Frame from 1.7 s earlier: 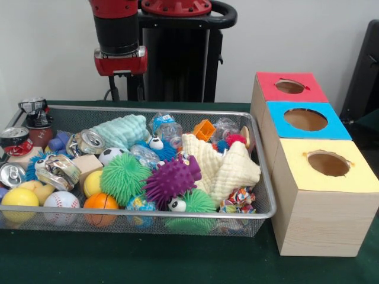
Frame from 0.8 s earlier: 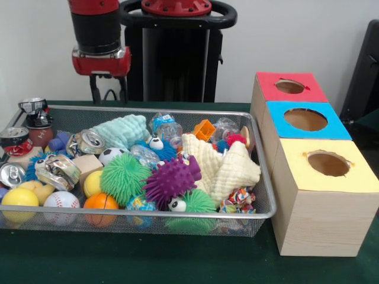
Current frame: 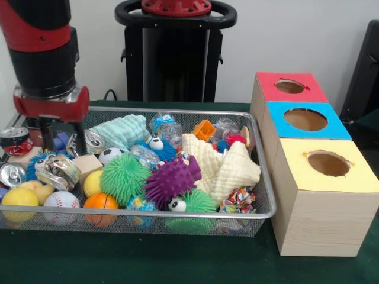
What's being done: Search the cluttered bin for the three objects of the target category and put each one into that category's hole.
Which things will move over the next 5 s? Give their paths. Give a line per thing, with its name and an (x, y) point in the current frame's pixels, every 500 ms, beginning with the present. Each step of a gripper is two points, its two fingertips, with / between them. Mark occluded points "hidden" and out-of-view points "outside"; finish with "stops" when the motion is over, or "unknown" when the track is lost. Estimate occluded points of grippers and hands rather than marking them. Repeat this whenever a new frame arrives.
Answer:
gripper: (75, 152)/(52, 149) (47, 220)/(19, 216) (22, 276)/outside (0, 281)/outside outside outside outside outside outside outside outside

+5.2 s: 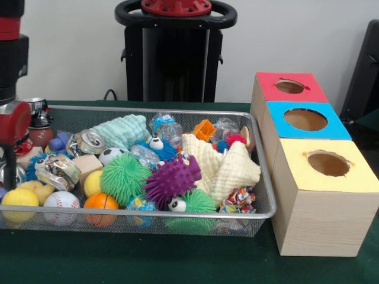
gripper: (17, 183)/outside (53, 183)/(24, 181) (71, 190)/(42, 188) (60, 205)/(33, 204) (27, 212)/(3, 210) outside (21, 152)/outside (59, 149)/(34, 148) (69, 162)/(48, 162) (52, 175)/(32, 175) (51, 170)/(30, 170)

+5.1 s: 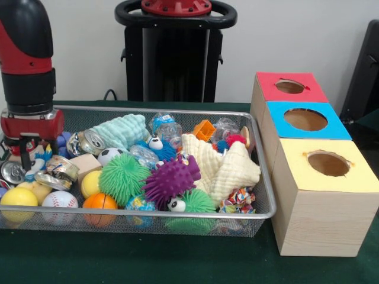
gripper: (51, 171)/(29, 171) (49, 164)/(27, 163) (24, 160)/(2, 159) (6, 165)/outside (38, 171)/(12, 170) (59, 182)/(33, 182) (60, 201)/(36, 202) (57, 198)/(33, 198) (59, 198)/(35, 198) (62, 202)/(39, 203) (63, 205)/(41, 206)

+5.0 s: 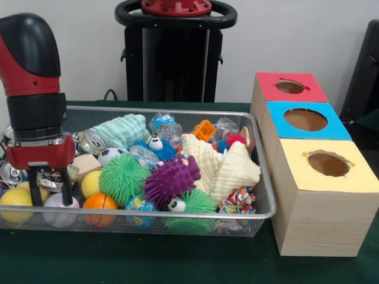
yellow plush duck: (33, 193) (33, 193) (33, 192) (33, 190) (33, 188) (33, 186) stops
crushed gold can: (57, 177) (57, 177) (57, 175) (59, 173) (60, 170) (59, 167) (59, 166) (60, 165) (63, 159) (64, 158) (65, 155)
white baseball: (61, 210) (61, 210) (60, 209) (60, 207) (60, 205) (59, 202) stops
gripper: (63, 205)/(41, 206) (64, 204)/(42, 206) (62, 201)/(41, 204) (64, 197)/(43, 200) (65, 194)/(45, 198) (62, 189)/(43, 193) (62, 189)/(42, 192) (61, 189)/(42, 192) (63, 186)/(44, 190) stops

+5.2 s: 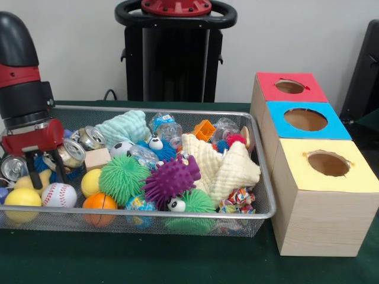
yellow plush duck: (33, 183) (32, 183) (32, 183) (32, 183) (32, 183) (31, 183) (30, 183) (26, 185) (20, 188) stops
crushed gold can: (66, 154) (70, 152) (70, 152) (70, 152) (70, 151) (70, 150) (70, 150) (69, 156) (67, 166) stops
white baseball: (59, 199) (59, 199) (59, 198) (59, 198) (60, 197) (61, 196) (61, 196) (64, 198) (70, 200) stops
smooth yellow ball: (23, 205) (23, 205) (24, 205) (24, 205) (25, 206) (27, 206) (27, 206) (29, 206) (34, 207) stops
gripper: (61, 185)/(42, 189) (61, 186)/(42, 190) (61, 184)/(42, 190) (61, 184)/(42, 190) (62, 185)/(42, 190) (62, 184)/(40, 189) (61, 185)/(39, 189) (49, 186)/(27, 189) (34, 195)/(11, 198) (30, 196)/(18, 198) (24, 197)/(23, 197)

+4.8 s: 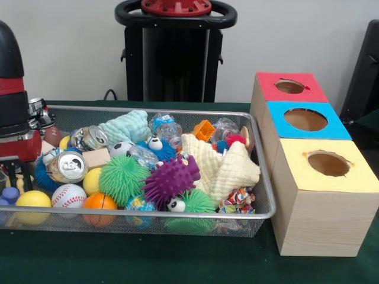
yellow plush duck: (20, 188) (20, 188) (15, 182) (5, 160) (1, 145) (32, 134) (78, 146) (108, 181) (114, 176) (144, 132) (177, 112)
crushed red and black can: hidden hidden (28, 130) (26, 133) (42, 134) (59, 130) (57, 132) stops
gripper: (24, 197)/(23, 197) (24, 197)/(23, 197) (10, 190)/(9, 191) outside outside (31, 137)/(30, 137) (83, 154)/(82, 154) (107, 195)/(106, 196) (115, 188)/(114, 188) (146, 144)/(145, 144) (190, 119)/(189, 119)

